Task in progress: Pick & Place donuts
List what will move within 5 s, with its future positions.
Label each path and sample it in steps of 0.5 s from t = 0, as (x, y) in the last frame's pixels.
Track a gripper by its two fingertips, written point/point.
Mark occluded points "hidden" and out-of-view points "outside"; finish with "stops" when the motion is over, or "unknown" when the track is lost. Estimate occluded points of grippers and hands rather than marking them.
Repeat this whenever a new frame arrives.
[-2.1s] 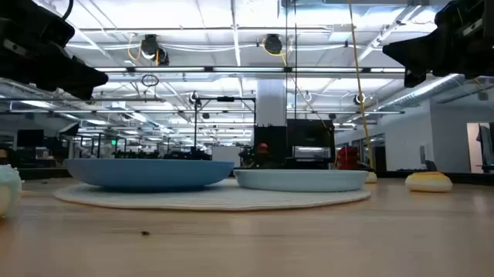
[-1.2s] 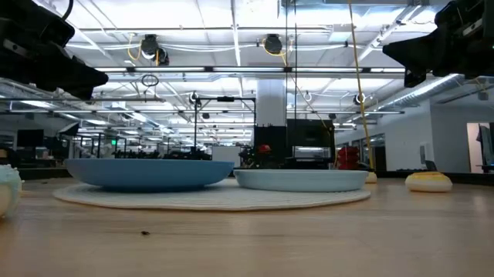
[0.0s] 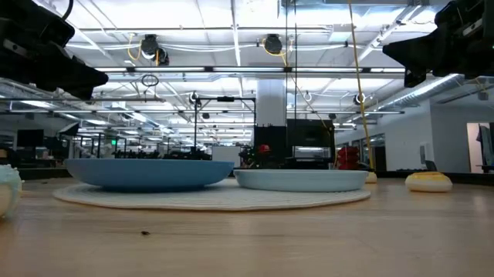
robot's left gripper: (110, 80)/(107, 78) (110, 80)/(107, 78) (110, 80)/(107, 78) (110, 80)/(107, 78) (114, 80)/(112, 78) (118, 69)/(116, 66) (128, 70)/(128, 67) (171, 91)/(172, 90) (195, 137)/(199, 136) (191, 165)/(197, 166) (197, 181)/(202, 183)

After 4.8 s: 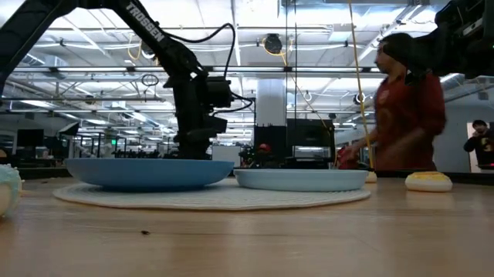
white-iced donut: hidden hidden (197, 138) (180, 132) (169, 138) (171, 153) (178, 162) (180, 168) stops
robot's left gripper: (196, 175)/(201, 177) (199, 171)/(201, 172) (196, 117)/(197, 116) (187, 97)/(186, 96) (177, 156)/(176, 157) (178, 157)/(177, 157) (181, 155)/(178, 157) (120, 126)/(116, 126) (55, 112)/(55, 112) outside outside

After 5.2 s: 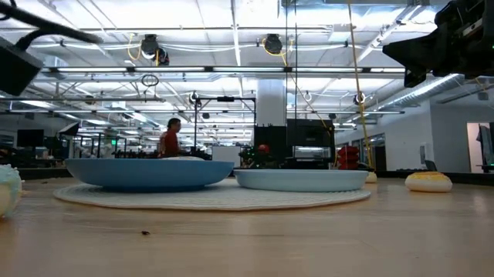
chocolate-iced donut: hidden hidden hidden hidden (107, 113) (121, 134) (118, 147) (113, 158) (110, 165) stops
robot's left gripper: outside outside outside outside (84, 113)/(84, 113) (135, 143)/(135, 143) (124, 151)/(122, 150) (115, 151)/(110, 148) (95, 145)/(87, 137) (127, 115)/(127, 98) outside

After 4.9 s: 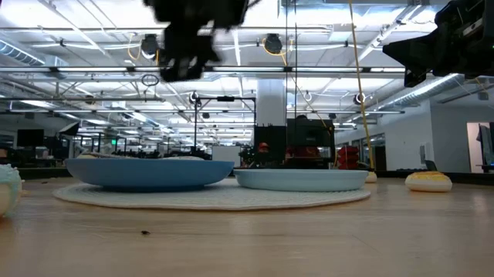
light blue drizzled donut: (2, 191) (2, 191) (2, 191) (2, 191) (2, 191) (2, 191) (2, 191) (2, 192) (67, 140) (131, 88) (171, 77)
robot's left gripper: (229, 53)/(234, 22) outside outside outside outside outside outside outside outside (120, 57)/(120, 57) (183, 81)/(183, 81)

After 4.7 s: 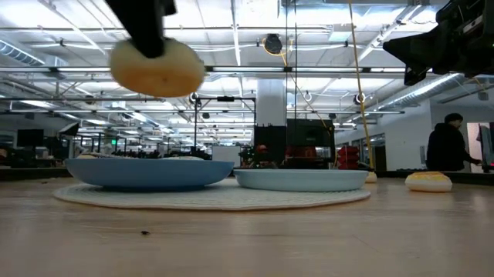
light blue drizzled donut: (157, 68) (181, 84) (188, 120) (181, 150) (196, 140) (189, 138) (176, 148) (176, 153) stops
robot's left gripper: (163, 66)/(162, 66) (189, 86)/(189, 86) (179, 124)/(179, 124) (182, 158)/(181, 158) (209, 133)/(209, 132) (182, 140)/(182, 140) (181, 141)/(183, 142) (179, 139)/(182, 138) (199, 40)/(207, 34) (163, 51)/(173, 33) (151, 80)/(153, 64)

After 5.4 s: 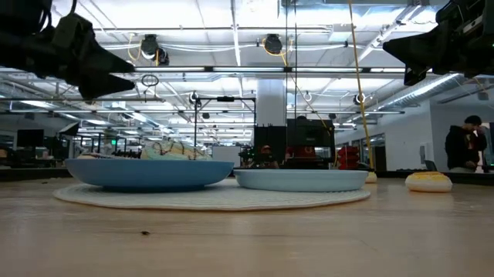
pale pink-iced donut: hidden hidden hidden hidden hidden hidden hidden hidden hidden (281, 154) (273, 102)
robot's left gripper: (137, 86)/(137, 70) (134, 97)/(131, 81) stops
robot's right gripper: (385, 54)/(385, 54) (385, 54)/(385, 54) (385, 54)/(385, 54) (393, 10)/(393, 10) (392, 10)/(392, 10) (327, 60)/(332, 64) (299, 120)/(308, 120) (292, 165)/(302, 162) (293, 172)/(300, 169) (291, 155)/(291, 155) (282, 102)/(282, 103)

